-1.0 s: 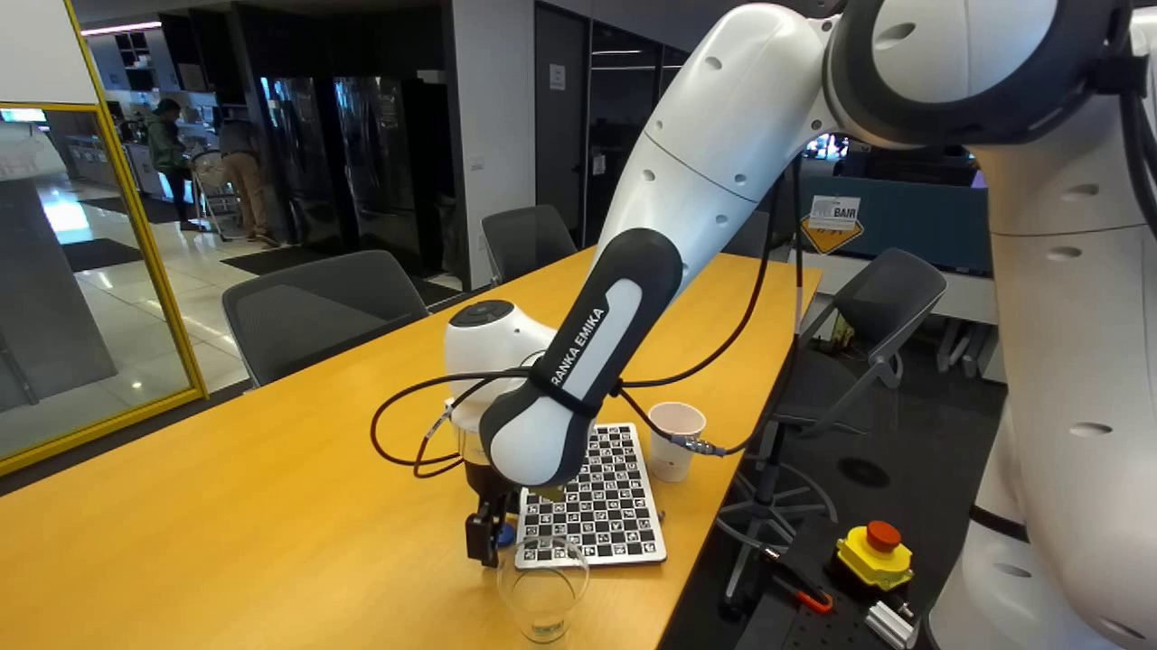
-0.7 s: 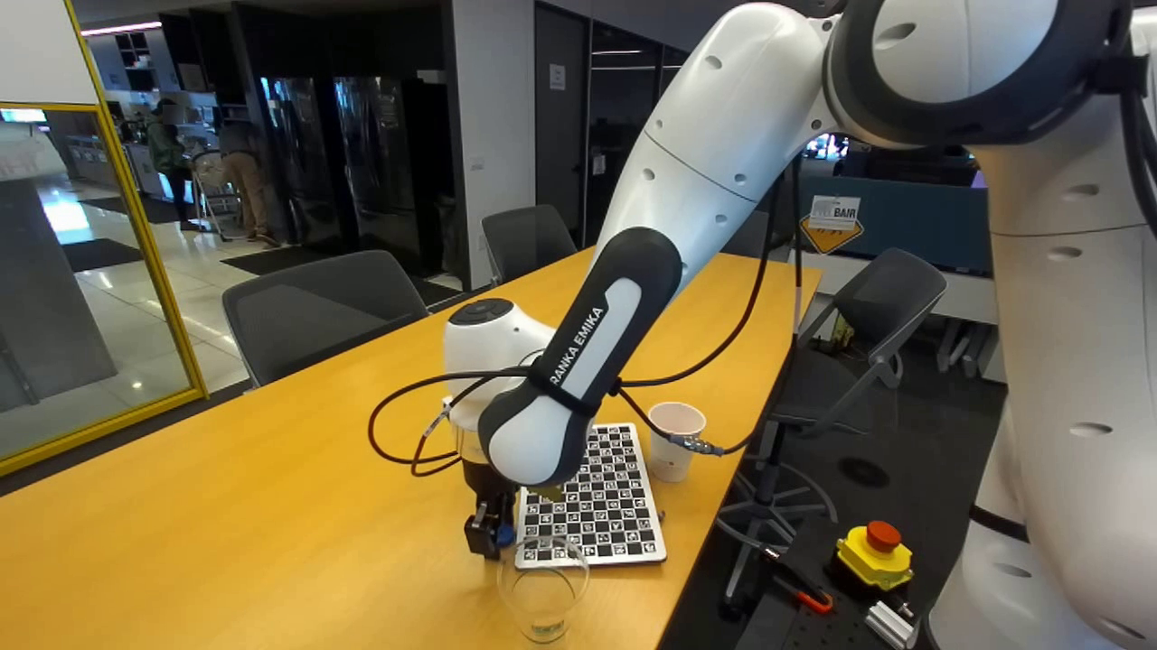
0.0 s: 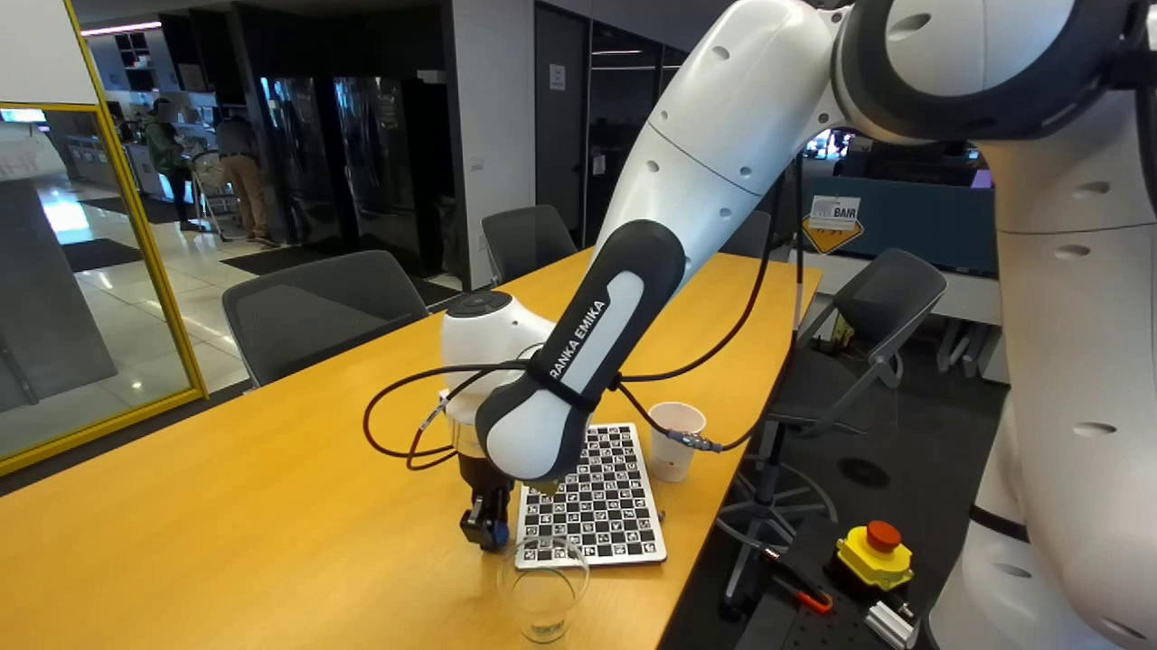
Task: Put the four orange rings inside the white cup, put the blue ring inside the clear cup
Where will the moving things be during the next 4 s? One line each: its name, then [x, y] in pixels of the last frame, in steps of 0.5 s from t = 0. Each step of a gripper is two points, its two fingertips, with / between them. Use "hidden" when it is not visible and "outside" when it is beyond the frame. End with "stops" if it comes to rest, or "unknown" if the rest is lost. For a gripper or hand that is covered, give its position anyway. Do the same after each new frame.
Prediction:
blue ring: [497, 534] [506, 536] [514, 538] [523, 543] [536, 552] [544, 587] [542, 616] [536, 624] [535, 625]
gripper: [498, 523]/[489, 547] [495, 496]/[482, 522] [518, 506]/[501, 536] [526, 525]/[506, 556] [544, 538]/[524, 567] [551, 546]/[530, 576] [561, 524]/[519, 583] [626, 465]/[573, 511] [754, 398]/[707, 440]

